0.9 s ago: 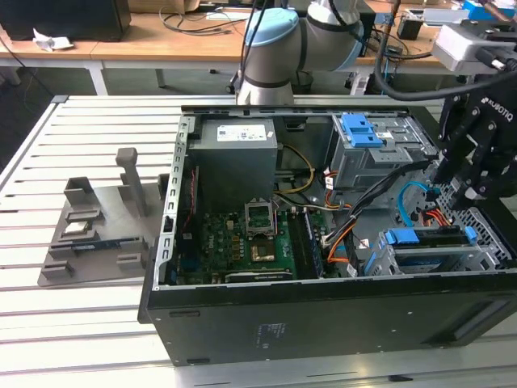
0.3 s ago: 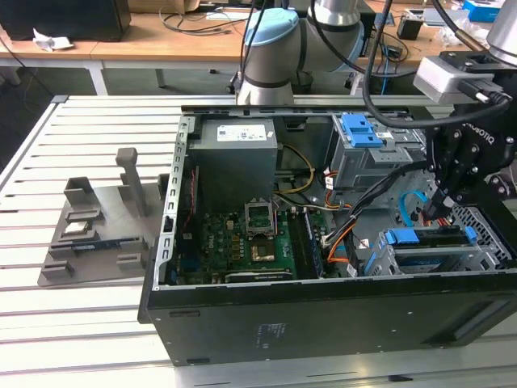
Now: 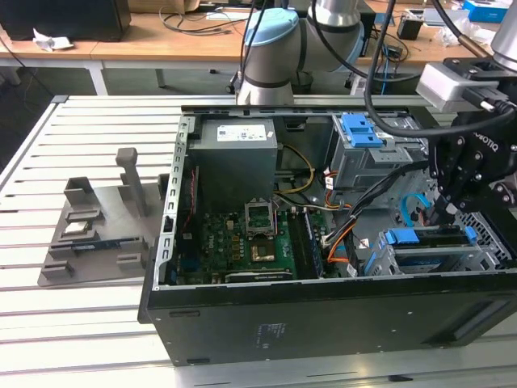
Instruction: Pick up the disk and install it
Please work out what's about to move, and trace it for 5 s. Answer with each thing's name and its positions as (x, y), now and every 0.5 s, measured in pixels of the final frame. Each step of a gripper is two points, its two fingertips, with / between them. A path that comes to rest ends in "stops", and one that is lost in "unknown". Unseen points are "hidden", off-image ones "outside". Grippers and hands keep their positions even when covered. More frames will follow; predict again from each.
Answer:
gripper: (444, 219)/(444, 220) (442, 223)/(442, 223) (444, 225)/(444, 225) (445, 227)/(445, 227) (445, 229)/(445, 229) (445, 230)/(445, 230) (446, 232)/(447, 233) (448, 235)/(448, 235) (446, 232)/(446, 232) (443, 228)/(443, 229) (445, 227)/(445, 227)

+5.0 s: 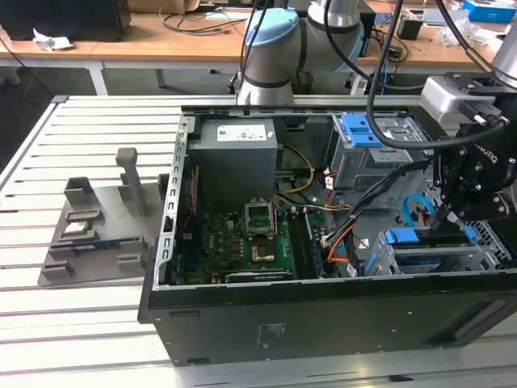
gripper: (445, 227)/(445, 227) (448, 230)/(448, 230) (449, 233)/(450, 233) (448, 231)/(449, 231) (447, 231)/(448, 231) (446, 229)/(446, 230) (444, 227)/(444, 227) (442, 225)/(442, 225) (441, 226)/(441, 226) (439, 225)/(442, 228) (442, 217)/(448, 226)

